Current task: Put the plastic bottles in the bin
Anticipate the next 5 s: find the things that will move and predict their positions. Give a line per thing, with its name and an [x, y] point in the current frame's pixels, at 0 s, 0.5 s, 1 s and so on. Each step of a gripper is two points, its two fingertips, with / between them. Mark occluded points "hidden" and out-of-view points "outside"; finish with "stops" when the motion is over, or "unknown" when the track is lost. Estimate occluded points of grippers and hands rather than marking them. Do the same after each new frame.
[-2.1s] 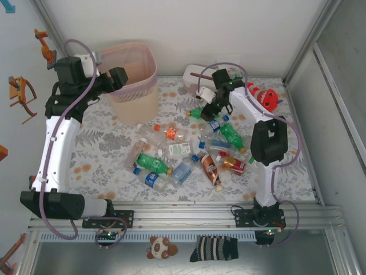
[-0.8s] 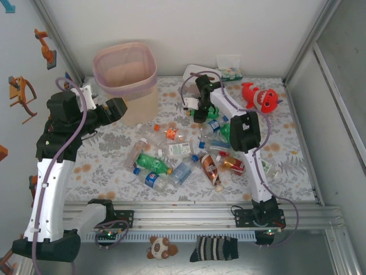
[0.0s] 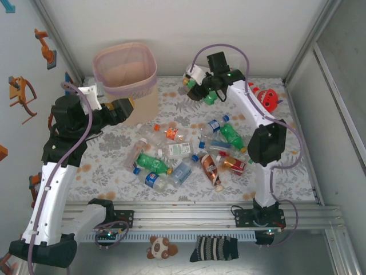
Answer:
green bottle with yellow cap: [201, 92] [193, 92] [186, 80] [183, 87] [181, 89] [167, 77] [144, 59] hidden hidden hidden hidden
robot's left gripper: [119, 103]/[132, 101] [145, 95]/[155, 101] [172, 101]/[179, 112] [182, 96]/[188, 108] [183, 95]/[187, 104] [177, 89]/[184, 97] [142, 67]/[154, 69] [112, 58]/[124, 55] [105, 66]/[117, 63] [109, 79]/[119, 77] [112, 91]/[124, 89]
robot's right gripper: [188, 94]/[194, 84] [181, 83]/[189, 82] [178, 68]/[181, 67] [171, 81]/[171, 77] [173, 82]/[174, 77] [185, 86]/[194, 75] [198, 93]/[215, 84] [200, 95]/[218, 86] [201, 100]/[219, 92] stops

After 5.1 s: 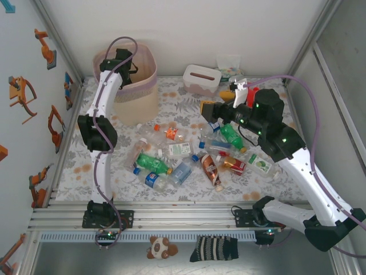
brown coffee bottle: [210, 170] [210, 170] [210, 170] [210, 170] [210, 170] [210, 170] [210, 170] [210, 170] [210, 171] [212, 166] [204, 147]
robot's left gripper: [111, 92]/[125, 89] [112, 92]/[128, 87] [108, 78]/[126, 71] [117, 75]/[135, 68] [121, 85]/[137, 81] [123, 102]/[138, 98] [120, 108]/[136, 105] [122, 114]/[136, 109] [124, 112]/[137, 107] [125, 109]/[138, 106] [132, 105]/[142, 107]
robot's right gripper: [202, 103]/[219, 95] [204, 102]/[222, 94] [206, 105]/[226, 99] [207, 113]/[227, 108] [212, 133]/[229, 128] [204, 154]/[220, 151] [201, 164]/[215, 159] [201, 165]/[213, 161] [201, 165]/[210, 161] [201, 157]/[211, 152] [195, 137]/[205, 133]

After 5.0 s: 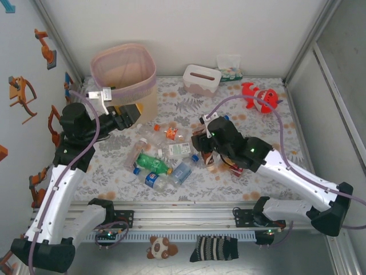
brown coffee bottle: [204, 147] [198, 128] [191, 123] [184, 119] [178, 115] [178, 112] [172, 97] [153, 72] [142, 69] [131, 65] hidden
robot's left gripper: [132, 105]/[142, 107] [151, 95]/[157, 107] [165, 93]/[167, 113] [179, 111]/[176, 133] [180, 115]/[178, 131] [180, 115]/[179, 128] [173, 98]/[178, 110] [145, 69]/[155, 75] [121, 53]/[132, 53] [121, 63]/[130, 62] [128, 83]/[136, 83]
robot's right gripper: [195, 137]/[205, 133] [188, 117]/[199, 113] [178, 105]/[187, 96] [171, 111]/[176, 100] [172, 114]/[177, 102] [172, 116]/[181, 97] [195, 110]/[211, 95] [202, 112]/[220, 98] [202, 115]/[220, 101] [204, 114]/[222, 101] [204, 116]/[222, 103]

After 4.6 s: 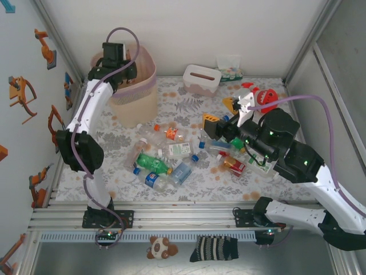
robot's left gripper: [123, 68]/[132, 68] [129, 87]/[137, 87] [130, 93]/[140, 92] [127, 92]/[141, 90] [124, 78]/[138, 75] [118, 67]/[133, 65] [118, 81]/[133, 80] [126, 93]/[138, 92] stops
robot's right gripper: [205, 115]/[223, 102] [203, 116]/[221, 103] [203, 116]/[221, 104] [205, 116]/[224, 105] [211, 116]/[233, 106] [229, 114]/[252, 110] [230, 126]/[248, 126] [227, 132]/[241, 131] [223, 130]/[236, 127] [223, 134]/[234, 131] [226, 131]/[236, 128]

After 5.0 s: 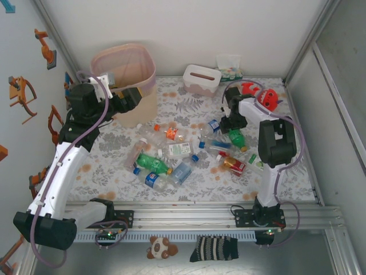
green bottle with yellow cap: [236, 136] [237, 125] [236, 114] [229, 105] [218, 100] [208, 102] [200, 105] [194, 109] [190, 106] [169, 91] [136, 66]
robot's left gripper: [128, 92]/[140, 91] [132, 88]/[144, 89] [150, 87]/[158, 93] [166, 92]/[170, 103] [180, 100]/[183, 115] [188, 103]/[189, 120] [195, 104]/[194, 122] [199, 109]/[198, 123] [198, 110]/[198, 123] [175, 94]/[179, 103] [135, 67]/[146, 72]
robot's right gripper: [225, 131]/[236, 128] [229, 116]/[241, 113] [226, 105]/[237, 103] [221, 98]/[231, 93] [212, 94]/[219, 88] [202, 98]/[208, 90] [193, 102]/[198, 94] [188, 106]/[193, 97] [189, 107]/[196, 94] [199, 110]/[211, 97] [200, 112]/[213, 99]

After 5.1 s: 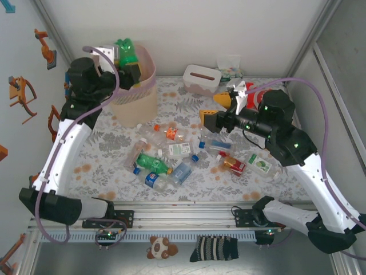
green bottle with yellow cap: [129, 61] [129, 59] [135, 67] [137, 75] [137, 82] stops
robot's left gripper: [128, 62]/[139, 65] [126, 58]/[136, 58] [136, 74]/[145, 72] [139, 85]/[150, 81] [133, 74]/[146, 69] [129, 70]/[143, 66] [123, 76]/[138, 72] [121, 93]/[135, 91] [119, 98]/[134, 95] [121, 101]/[136, 99] [125, 102]/[140, 99]
robot's right gripper: [201, 112]/[213, 99] [204, 113]/[217, 100] [205, 114]/[219, 101] [205, 114]/[219, 101] [207, 113]/[221, 100] [212, 110]/[228, 101] [215, 118]/[234, 120] [210, 125]/[228, 133] [207, 123]/[221, 133] [202, 125]/[215, 135] [204, 123]/[216, 133]

